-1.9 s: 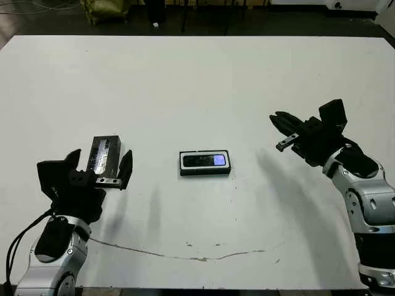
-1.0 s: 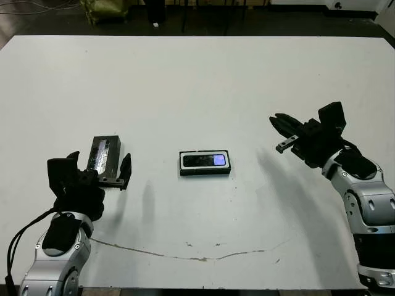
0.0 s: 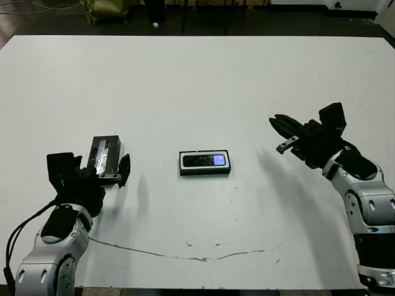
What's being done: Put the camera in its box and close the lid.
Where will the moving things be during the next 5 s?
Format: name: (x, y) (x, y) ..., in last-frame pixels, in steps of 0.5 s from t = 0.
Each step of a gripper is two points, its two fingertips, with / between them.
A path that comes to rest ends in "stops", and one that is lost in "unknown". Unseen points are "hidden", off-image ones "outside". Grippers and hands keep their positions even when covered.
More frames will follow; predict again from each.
black box lid: (103, 158) (103, 158) (103, 158) (103, 158) (102, 158) (99, 158) (97, 138) (110, 105) (147, 105) (185, 105) (181, 120)
left gripper: (81, 156)/(128, 154) (85, 162)/(130, 160) (83, 164)/(128, 162) (82, 165)/(127, 163) (83, 165)/(120, 163) (83, 166)/(114, 162) (78, 145)/(112, 146) (87, 107)/(121, 120) (131, 97)/(151, 122) (175, 88)/(181, 123) (169, 104)/(176, 135)

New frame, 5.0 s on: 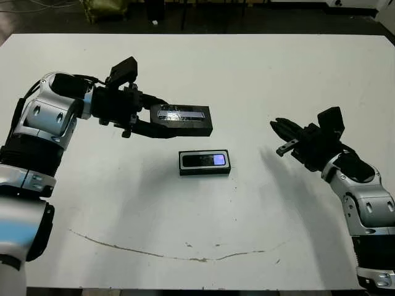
black box lid: (181, 120) (188, 121) (185, 129) (183, 139) (186, 149) (187, 153) (187, 154) (189, 156) (193, 157) (200, 159) (206, 160)
left gripper: (169, 104)/(176, 135) (175, 108)/(184, 138) (173, 117)/(181, 146) (172, 128)/(179, 156) (174, 137)/(182, 164) (176, 140)/(184, 168) (176, 142)/(184, 169) (177, 144)/(186, 172) (180, 147)/(188, 175) (187, 147)/(194, 175) (193, 147)/(201, 176)

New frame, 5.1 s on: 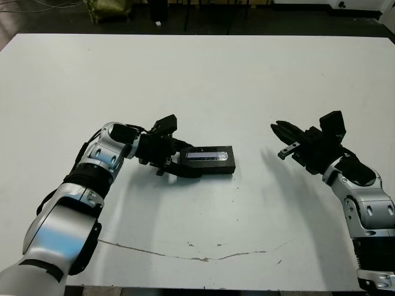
left gripper: (194, 147)/(202, 176) (200, 144)/(204, 179) (205, 140)/(206, 181) (207, 133)/(206, 176) (209, 127)/(206, 171) (208, 117)/(214, 154) (213, 123)/(224, 137) (210, 132)/(215, 136) (188, 124)/(193, 126) (167, 115)/(171, 117) (80, 60)/(86, 60)
right gripper: (271, 125)/(276, 121) (271, 125)/(276, 121) (270, 125)/(276, 122) (270, 125)/(276, 122) (270, 126)/(275, 122) (270, 126)/(275, 123) (269, 126)/(275, 122) (270, 124)/(276, 120) (273, 121)/(279, 118) (276, 118)/(282, 115) (293, 101)/(300, 99)

